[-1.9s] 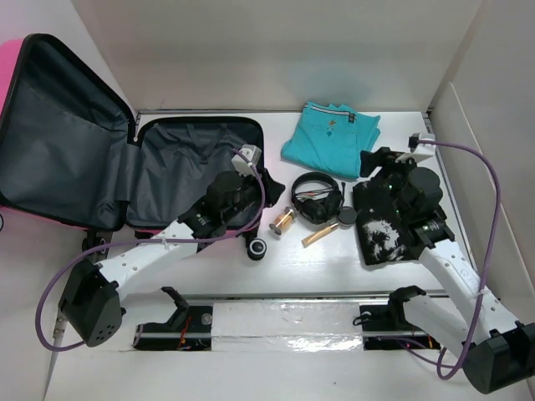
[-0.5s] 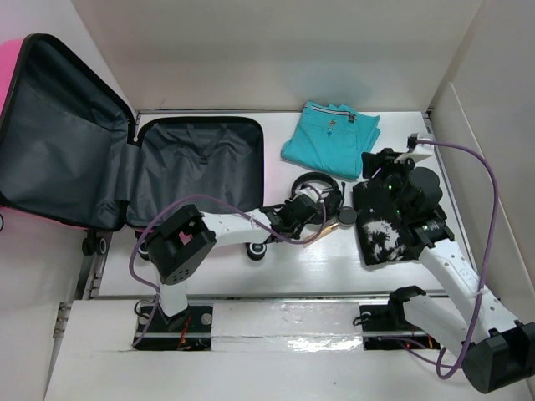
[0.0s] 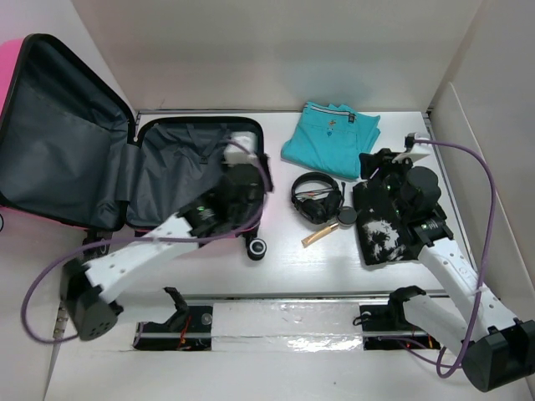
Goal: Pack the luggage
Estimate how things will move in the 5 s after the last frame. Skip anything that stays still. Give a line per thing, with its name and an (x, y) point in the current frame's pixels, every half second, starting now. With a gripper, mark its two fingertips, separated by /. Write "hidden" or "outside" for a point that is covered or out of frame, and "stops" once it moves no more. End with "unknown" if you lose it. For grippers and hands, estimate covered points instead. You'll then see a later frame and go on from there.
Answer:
small amber cosmetic bottle: hidden (155, 202) (160, 194) (161, 194) stops
beige cosmetic tube: (319, 235) (319, 235) hidden hidden hidden hidden (201, 205) stops
robot's left gripper: (245, 168)/(268, 168) (259, 175)/(271, 176) (316, 229)/(332, 244) (321, 233)/(327, 239) (313, 229)/(316, 232) (207, 186)/(232, 178) (323, 219)/(325, 220) (347, 225)/(366, 236) (334, 223)/(357, 234) (337, 210)/(356, 219) (324, 223)/(341, 232)

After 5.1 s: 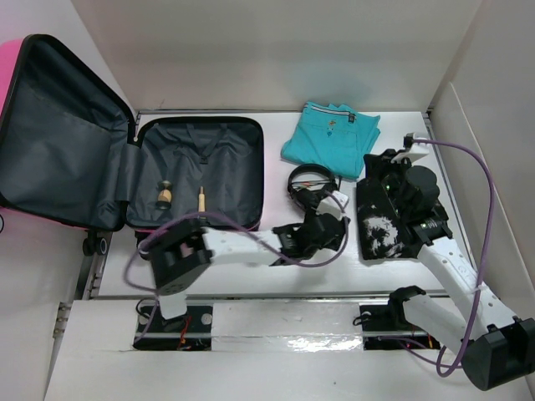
black headphones: (313, 189) (313, 189) (313, 189) (313, 189) (318, 191) (316, 172) (243, 172) (208, 176) stops
robot's left gripper: (321, 221)/(339, 230) (219, 177)/(237, 170) (207, 188)/(229, 176) (226, 171)/(246, 167) (235, 190)/(255, 191) (234, 192)/(254, 196) (201, 194)/(214, 198) (209, 196)/(211, 196) (267, 200)/(269, 200) (338, 210)/(353, 217) (350, 220)/(373, 226)
robot's right gripper: (365, 154)/(366, 154) (357, 158)/(358, 158) (339, 163)/(346, 163) (286, 190)/(309, 179) (291, 207)/(311, 197) (293, 191)/(303, 186) (211, 157)/(220, 151) (211, 174)/(233, 159) (350, 165)/(350, 165) (385, 156)/(392, 156) (373, 164)/(393, 164)

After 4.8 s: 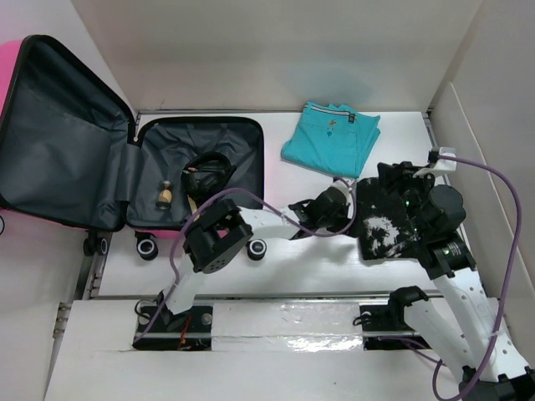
black and white tie-dye garment: (402, 217) (390, 221) (380, 224) (377, 226) (357, 216) (271, 182) (195, 162) stops
robot's left gripper: (342, 223)/(364, 231) (363, 216)/(368, 218) (321, 229)/(337, 233) (338, 225)/(342, 226) (324, 210)/(327, 211) (244, 146)/(247, 146) (156, 176)/(159, 174) (164, 162)/(178, 153) (287, 160)/(290, 160) (321, 184)/(323, 185) (311, 186)/(317, 188)
robot's right gripper: (379, 162)/(393, 163) (376, 164)/(395, 164) (369, 166)/(388, 165) (367, 167)/(386, 165) (369, 168)/(387, 167) (374, 167)/(393, 166) (373, 168)/(392, 166) (375, 168)/(375, 168) (360, 169)/(378, 170) (361, 156)/(371, 160) (351, 166)/(351, 166)

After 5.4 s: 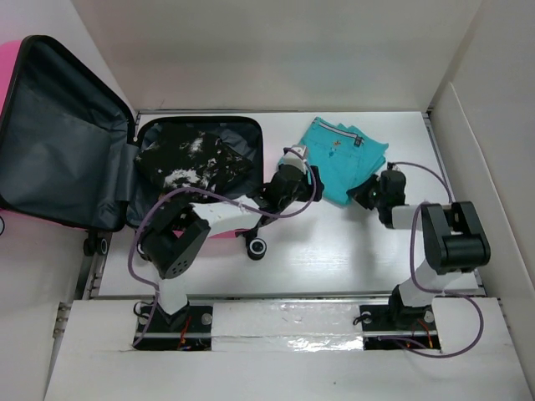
folded turquoise garment: (334, 160) (332, 169) (330, 176) (327, 174) (308, 170) (242, 164) (223, 166) (212, 167) (202, 168) stops
robot's left gripper: (305, 184)/(322, 186) (292, 201)/(311, 198) (294, 201)/(313, 194) (305, 190)/(308, 189) (285, 138)/(288, 139) (188, 155)/(190, 154) (150, 164)/(152, 163) (135, 175)/(145, 168) (99, 175)/(101, 173) (66, 238)/(77, 207) (55, 220)/(62, 203)
robot's right gripper: (348, 192)/(348, 192) (342, 194)/(356, 202) (349, 184)/(367, 187) (356, 166)/(375, 165) (359, 170)/(379, 169) (362, 172)/(382, 170) (361, 173)/(381, 171) (359, 174)/(379, 172) (361, 176)/(361, 176) (349, 181)/(354, 179) (344, 185)/(348, 182)

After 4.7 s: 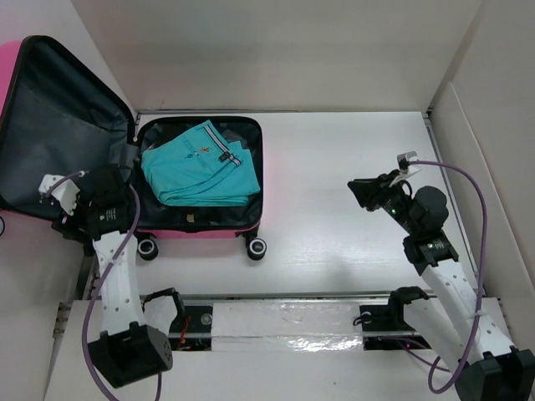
pink wheeled suitcase: (128, 155) (129, 153) (143, 148) (150, 148) (166, 156) (172, 162) (187, 181) (189, 181) (192, 181) (214, 184) (263, 191)
robot's left gripper: (64, 235)/(72, 214) (56, 216)/(57, 212) (100, 193)/(102, 191) (179, 179)/(200, 179) (233, 190)/(244, 197) (289, 149)/(299, 157) (324, 107)/(333, 113) (112, 140)/(122, 129) (88, 165)/(99, 156) (127, 177)/(138, 170) (179, 195)/(191, 189)
robot's right gripper: (348, 182)/(352, 180) (344, 185)/(349, 183) (341, 186)/(346, 185) (334, 189)/(340, 187) (334, 188)/(340, 186) (334, 187)/(341, 186) (345, 180)/(345, 180) (322, 191)/(322, 191) (302, 202)/(302, 201) (299, 201)/(304, 198) (326, 174)/(332, 173)

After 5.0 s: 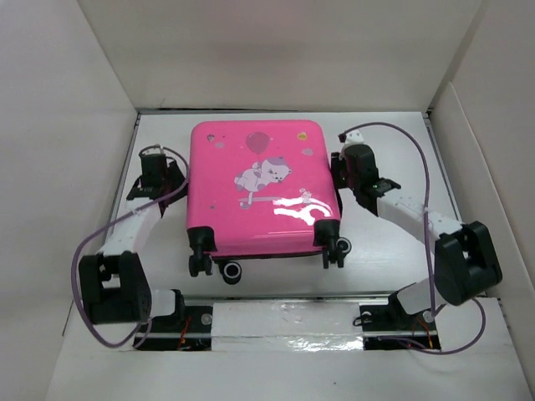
pink wheeled suitcase: (263, 191) (266, 187) (268, 183) (270, 180) (268, 178) (263, 175) (263, 174) (266, 173) (282, 168) (283, 164) (283, 160)
robot's left gripper: (179, 195)/(191, 189) (201, 224)/(213, 218) (193, 179)/(198, 176) (184, 93)/(193, 86) (195, 132)/(203, 127) (191, 166)/(196, 160) (188, 207)/(193, 202) (207, 213)/(212, 209) (222, 212)/(231, 206) (218, 206)/(229, 199) (229, 194)/(232, 192)
robot's right gripper: (326, 174)/(332, 173) (304, 106)/(324, 102) (361, 171)/(361, 171) (350, 211)/(350, 211) (341, 211)/(341, 211) (334, 169)/(334, 169) (301, 120)/(319, 116) (328, 154)/(328, 154) (316, 220)/(316, 220) (348, 208)/(348, 208) (350, 193)/(350, 193)

